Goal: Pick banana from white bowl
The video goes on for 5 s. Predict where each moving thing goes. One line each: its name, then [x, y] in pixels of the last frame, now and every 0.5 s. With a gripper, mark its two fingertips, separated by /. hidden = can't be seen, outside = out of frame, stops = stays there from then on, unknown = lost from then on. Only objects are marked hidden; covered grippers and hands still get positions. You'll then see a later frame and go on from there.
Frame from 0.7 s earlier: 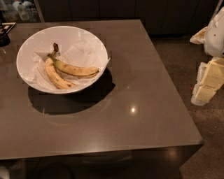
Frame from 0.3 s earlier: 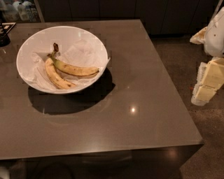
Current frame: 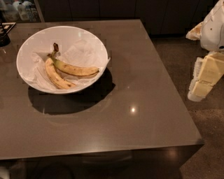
robot gripper: [195, 99]/[192, 87] [176, 89]/[175, 76] [161, 80]/[160, 68] [146, 72]/[144, 60] [128, 64]/[126, 53] [111, 61]/[109, 50] [96, 67]/[94, 56] [93, 72]/[91, 61] [91, 76]/[90, 63] [89, 74]/[88, 62] [86, 73]/[86, 62]

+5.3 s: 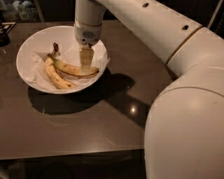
yellow banana with brown spots: [73, 69] [73, 69] [73, 69] [73, 69] [73, 69] [74, 69] [75, 69] [80, 68] [85, 67] [89, 66] [97, 69]
robot gripper: [85, 74]/[84, 62] [81, 76]/[81, 63] [79, 77]/[79, 64] [78, 79]/[79, 66] [78, 79]/[79, 67] [79, 77]/[79, 66] [81, 74]/[81, 65] [85, 72]/[83, 63] [89, 69]/[86, 60] [92, 69]/[88, 58] [100, 72]/[95, 60]

